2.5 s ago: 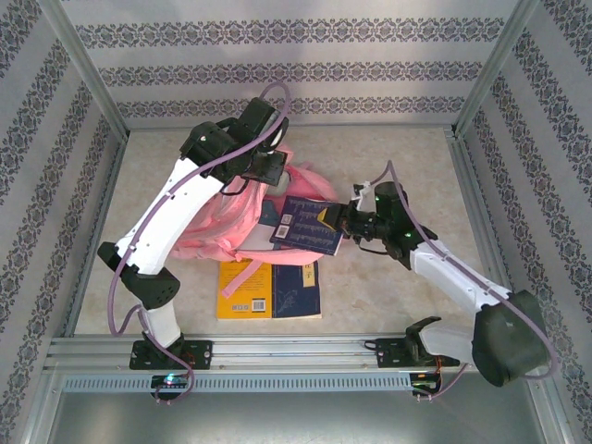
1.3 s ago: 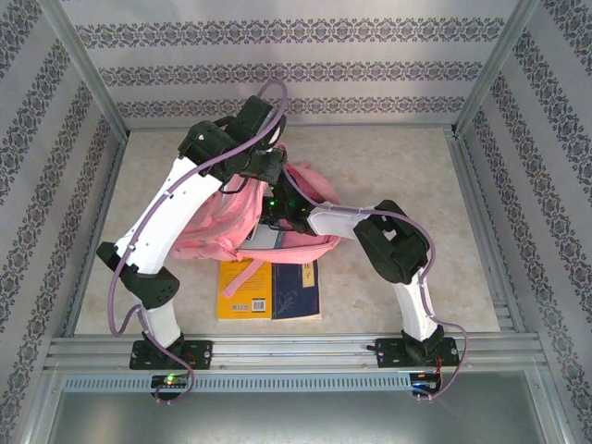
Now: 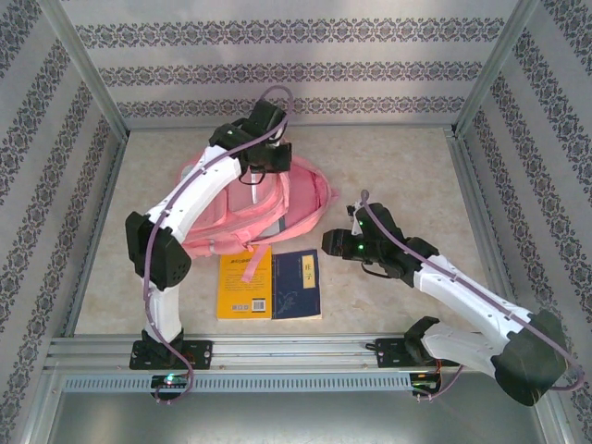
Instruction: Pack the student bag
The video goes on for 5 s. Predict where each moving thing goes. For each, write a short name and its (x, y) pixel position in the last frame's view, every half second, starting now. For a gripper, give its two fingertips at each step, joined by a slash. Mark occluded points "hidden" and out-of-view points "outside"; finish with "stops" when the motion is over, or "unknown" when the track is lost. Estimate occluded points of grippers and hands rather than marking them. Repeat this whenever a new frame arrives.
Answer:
navy book with yellow title label: (296, 285) (296, 285) (296, 285) (296, 285) (296, 286) (295, 283) (297, 274) (299, 265) (300, 253) (303, 232) (303, 234)
robot's left gripper: (282, 164)/(282, 164) (264, 186)/(280, 184) (262, 265)/(269, 265) (263, 283)/(267, 282) (263, 285)/(267, 284) (259, 282)/(270, 280) (258, 275)/(276, 270) (282, 262)/(290, 255) (291, 248)/(291, 247) (293, 226)/(293, 225) (297, 230)/(298, 225)
robot's right gripper: (324, 241)/(339, 243) (316, 266)/(332, 270) (309, 272)/(324, 278) (308, 273)/(320, 279) (306, 275)/(313, 279) (308, 273)/(308, 273) (312, 264)/(313, 264) (318, 256)/(318, 257) (319, 244)/(324, 253) (318, 240)/(325, 250) (316, 239)/(317, 241)

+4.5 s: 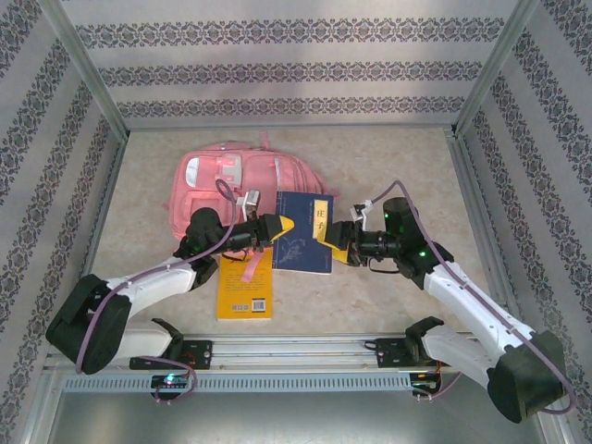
navy book with yellow title label: (303, 232) (303, 234) (304, 239) (300, 210) (296, 188) (293, 172) (292, 174) (311, 180) (343, 206) (355, 226) (358, 233)
robot's left gripper: (293, 226)/(293, 225) (297, 230)/(298, 225) (295, 231)/(295, 231) (291, 208)/(291, 207) (281, 172)/(281, 171) (281, 172)/(281, 171) (281, 175)/(281, 173) (281, 182)/(282, 176) (272, 179)/(282, 172) (277, 190)/(286, 186) (284, 187)/(285, 187)
robot's right gripper: (318, 239)/(325, 250) (316, 239)/(317, 241) (319, 245)/(320, 246) (328, 224)/(335, 235) (322, 200)/(327, 218) (309, 183)/(314, 198) (309, 175)/(313, 183) (325, 182)/(326, 184) (367, 209)/(369, 211) (372, 229)/(373, 232) (374, 232)/(375, 235)

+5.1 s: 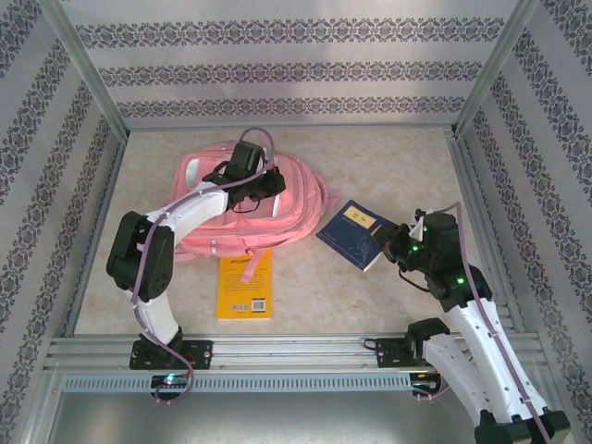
pink backpack: (250, 199) (258, 202) (264, 217) (265, 220) (265, 220) (265, 220) (262, 220) (259, 219) (259, 218) (260, 216) (259, 213)
navy book with yellow title label: (358, 235) (356, 227) (343, 207) (334, 204) (333, 205) (332, 206) (332, 218) (322, 229) (296, 225) (263, 219) (256, 216)
robot's left gripper: (283, 185)/(284, 185) (272, 167)/(272, 167) (270, 189)/(270, 189) (279, 186)/(297, 188) (300, 202)/(320, 210) (309, 206)/(318, 210) (308, 200)/(308, 200) (281, 178)/(281, 178) (270, 172)/(270, 172) (266, 168)/(267, 168) (266, 162)/(266, 162)
robot's right gripper: (373, 233)/(374, 236) (371, 223)/(373, 226) (355, 203)/(356, 205) (344, 197)/(344, 199) (344, 197)/(344, 200) (343, 199)/(344, 202) (346, 207)/(346, 209) (346, 233)/(348, 235) (309, 219)/(311, 221) (271, 201)/(273, 203) (260, 199)/(276, 208)

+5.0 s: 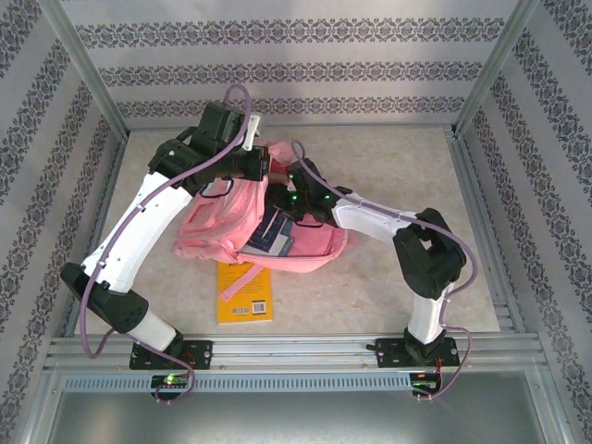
pink backpack: (259, 213) (257, 208) (254, 203) stops
yellow book: (245, 288) (245, 288) (245, 288) (245, 288) (245, 288) (245, 288) (250, 288) (258, 288) stops
robot's left gripper: (266, 162)/(266, 162) (272, 151)/(273, 151) (277, 158)/(293, 156) (222, 210)/(245, 204) (200, 275)/(223, 267) (217, 280)/(236, 274) (231, 279)/(249, 277) (237, 281)/(255, 276) stops
robot's right gripper: (260, 199)/(276, 208) (302, 196)/(320, 202) (329, 229)/(348, 231) (332, 256)/(354, 255) (325, 266)/(345, 264) (327, 274)/(348, 274) (323, 277)/(340, 277) (314, 277)/(328, 281) (306, 278)/(320, 283) (286, 278)/(298, 281) (278, 277)/(289, 281)

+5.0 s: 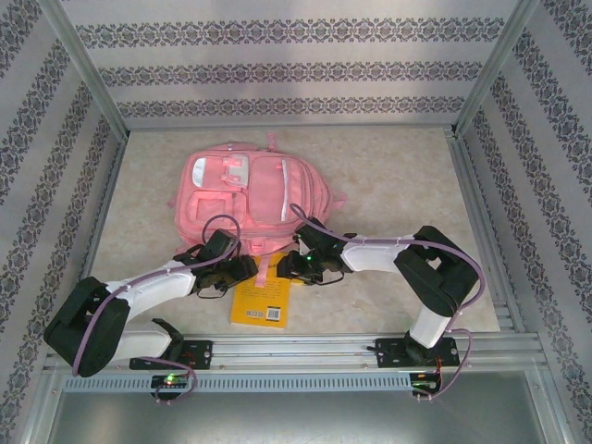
pink backpack: (253, 201) (253, 201) (253, 201) (263, 208) (268, 212) (268, 212) (267, 212) (263, 198) (260, 195) stops
yellow book: (262, 289) (260, 289) (272, 284) (306, 279) (327, 277) (328, 278) (330, 279) (331, 265) (319, 238) (313, 223) (315, 220)
robot's left gripper: (240, 281)/(256, 273) (240, 281)/(255, 273) (254, 280)/(267, 272) (260, 283)/(272, 274) (267, 266)/(281, 260) (264, 270)/(278, 264) (255, 270)/(270, 264) (216, 231)/(234, 223) (262, 227)/(271, 219) (277, 215)/(279, 209) (275, 216)/(276, 212)
robot's right gripper: (278, 277)/(289, 281) (278, 273)/(288, 278) (273, 271)/(278, 274) (307, 263)/(311, 265) (328, 268)/(332, 270) (333, 266)/(338, 269) (335, 265)/(338, 268) (338, 254)/(341, 256) (322, 222)/(325, 223) (315, 205)/(317, 207) (321, 204)/(324, 206)

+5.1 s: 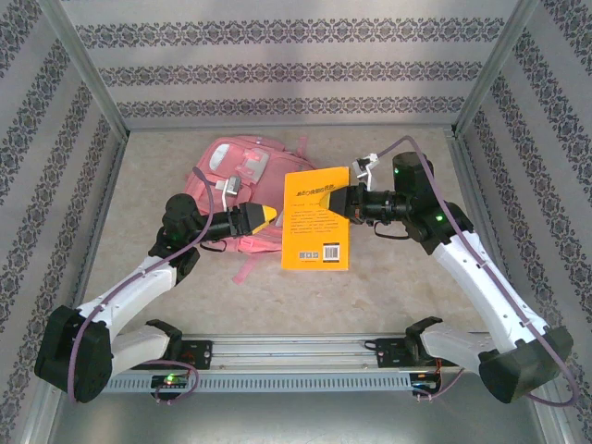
yellow book: (316, 219) (309, 223) (307, 221) (311, 218) (311, 202) (308, 169) (311, 162) (340, 197) (361, 218) (369, 219) (377, 220)
robot's left gripper: (275, 217)/(276, 213) (289, 225)/(292, 223) (296, 217)/(294, 214) (294, 217)/(293, 216) (292, 203)/(292, 203) (286, 165)/(286, 164) (289, 166)/(290, 165) (291, 184)/(301, 180) (288, 190)/(303, 189) (298, 196)/(304, 195) (295, 190)/(295, 190)
robot's right gripper: (321, 204)/(324, 206) (312, 207)/(314, 209) (313, 203)/(314, 205) (317, 201)/(319, 203) (320, 193)/(327, 200) (317, 181)/(322, 191) (321, 172)/(322, 174) (358, 205)/(360, 207) (369, 234)/(373, 237) (375, 233)/(379, 236) (386, 223)/(389, 225)

